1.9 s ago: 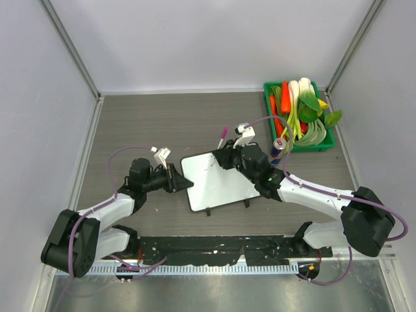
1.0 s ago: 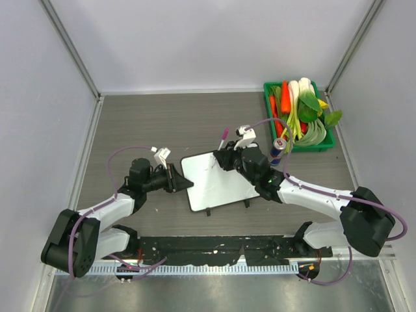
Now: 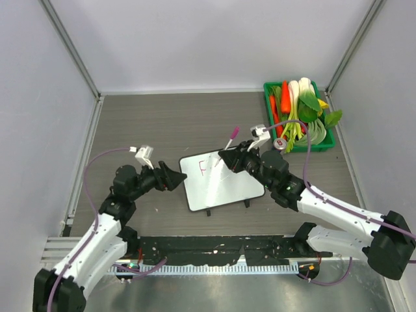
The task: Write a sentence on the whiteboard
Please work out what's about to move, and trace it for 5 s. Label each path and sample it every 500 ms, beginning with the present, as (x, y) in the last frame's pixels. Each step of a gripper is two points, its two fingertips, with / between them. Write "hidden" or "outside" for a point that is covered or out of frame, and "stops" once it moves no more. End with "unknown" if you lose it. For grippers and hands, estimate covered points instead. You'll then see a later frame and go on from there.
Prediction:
white marker with magenta cap: (226, 147) (227, 152) (234, 147) (230, 141) (232, 147) (234, 153) (235, 157) (237, 161) (236, 162) (233, 159) (230, 157)
robot's left gripper: (174, 172)/(186, 174) (199, 157)/(208, 164) (221, 166)/(222, 167) (219, 164)/(219, 165) (218, 169)/(219, 170) (219, 174)/(219, 174) (217, 173)/(219, 177) (188, 161)/(202, 166) (178, 172)/(191, 170) (191, 170)/(193, 170) (190, 172)/(191, 172)
robot's right gripper: (220, 152)/(222, 152) (218, 159)/(220, 158) (223, 155)/(224, 155) (224, 155)/(236, 152) (220, 163)/(227, 156) (220, 164)/(221, 162) (221, 165)/(221, 164) (226, 165)/(228, 164) (226, 169)/(227, 168) (223, 167)/(225, 166) (223, 158)/(225, 157)

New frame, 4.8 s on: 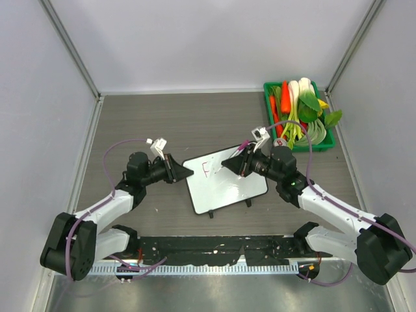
white marker with magenta cap: (231, 157) (228, 156) (226, 156) stops

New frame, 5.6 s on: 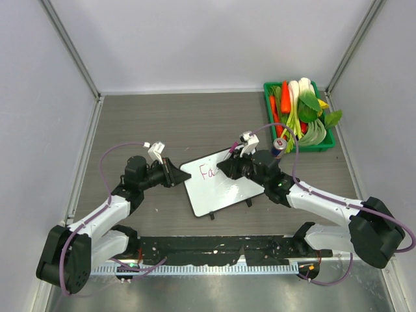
white marker with magenta cap: (226, 158) (226, 154) (226, 152) (226, 153) (227, 157) (226, 154) (225, 150) (227, 149) (227, 152) (229, 152) (233, 150)
robot's right gripper: (219, 164)/(221, 163) (219, 161)/(221, 160) (219, 156)/(222, 155) (219, 158)/(222, 157) (220, 162)/(223, 162) (219, 159)/(221, 159) (218, 155)/(220, 154) (220, 153)/(222, 152) (221, 156)/(224, 156) (222, 156)/(224, 156) (227, 154)/(229, 153)

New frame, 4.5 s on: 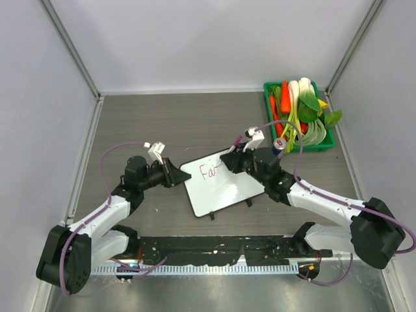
robot's right gripper: (223, 156)/(225, 155) (227, 154)/(230, 153) (224, 154)/(227, 153) (223, 154)/(226, 154) (225, 160)/(227, 159) (226, 161)/(228, 161) (227, 157)/(229, 157) (226, 148)/(229, 148) (227, 150)/(229, 150) (229, 160)/(231, 160) (230, 155)/(232, 155)

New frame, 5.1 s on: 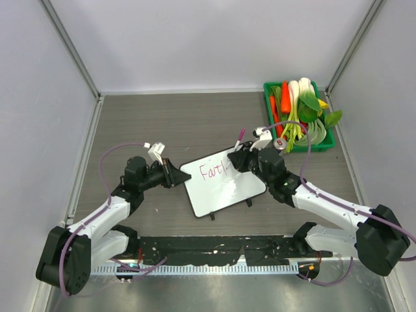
robot's left gripper: (187, 175)/(189, 175) (187, 175)/(189, 175) (187, 175)/(189, 175) (187, 176)/(189, 176) (187, 176)/(189, 176) (187, 176)/(189, 176) (175, 175)/(187, 176) (170, 158)/(185, 161) (217, 169)/(226, 176) (227, 164)/(229, 166) (224, 166)/(225, 166)

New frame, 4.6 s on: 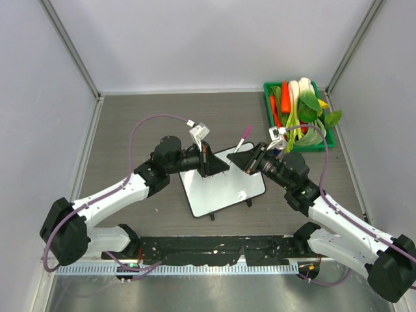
white marker with magenta cap: (239, 148) (238, 151) (238, 154) (239, 159) (239, 160) (241, 160) (247, 159) (252, 160) stops
robot's left gripper: (228, 165)/(229, 166) (223, 163)/(223, 163) (223, 174)/(224, 174) (225, 177)/(225, 178) (226, 175)/(226, 176) (224, 171)/(228, 179) (169, 160)/(191, 162) (161, 185)/(180, 180) (168, 180)/(185, 175) (169, 180)/(185, 176) (176, 180)/(189, 177)
robot's right gripper: (228, 155)/(229, 155) (230, 153)/(238, 151) (229, 166)/(231, 159) (228, 166)/(228, 164) (227, 168)/(227, 167) (227, 167)/(227, 166) (235, 163)/(237, 162) (240, 163)/(242, 162) stops

